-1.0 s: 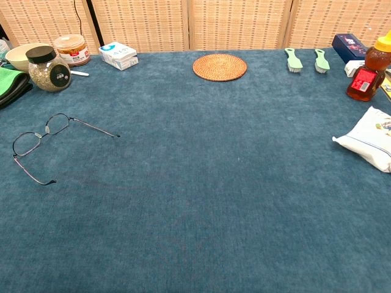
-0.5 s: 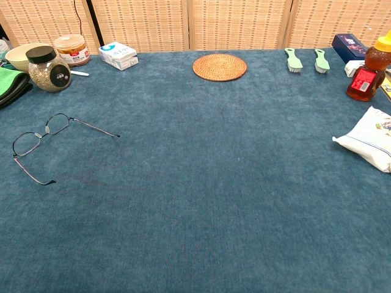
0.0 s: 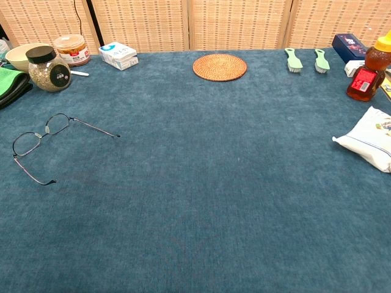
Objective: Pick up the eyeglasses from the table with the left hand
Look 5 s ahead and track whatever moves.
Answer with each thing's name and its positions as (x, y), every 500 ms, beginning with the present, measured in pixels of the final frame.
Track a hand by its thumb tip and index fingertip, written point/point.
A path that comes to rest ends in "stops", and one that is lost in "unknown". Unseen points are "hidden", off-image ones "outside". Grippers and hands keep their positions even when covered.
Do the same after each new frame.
thin wire-framed eyeglasses: (54, 142) (54, 142) (54, 142) (56, 141) (72, 138) (95, 136) (106, 139) (108, 145) stops
left robot hand: outside outside outside (12, 166)/(28, 129) (45, 164)/(63, 130) (72, 160)/(86, 130) (86, 159)/(92, 138) (93, 162)/(98, 143) (77, 159)/(101, 115) (51, 153)/(83, 102) (71, 156)/(101, 109)

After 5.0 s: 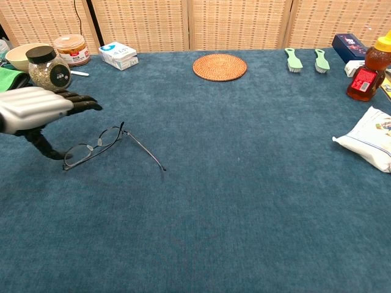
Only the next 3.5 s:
thin wire-framed eyeglasses: (109, 146) (131, 156) (134, 158) (132, 161) (126, 164) (132, 160) (137, 157) (137, 157)
left robot hand: (71, 156)/(101, 109) (115, 165)/(149, 116) (114, 169)/(149, 122) (118, 171)/(134, 147) (119, 169)/(127, 150) (106, 155)/(128, 115) (86, 139)/(111, 84) outside

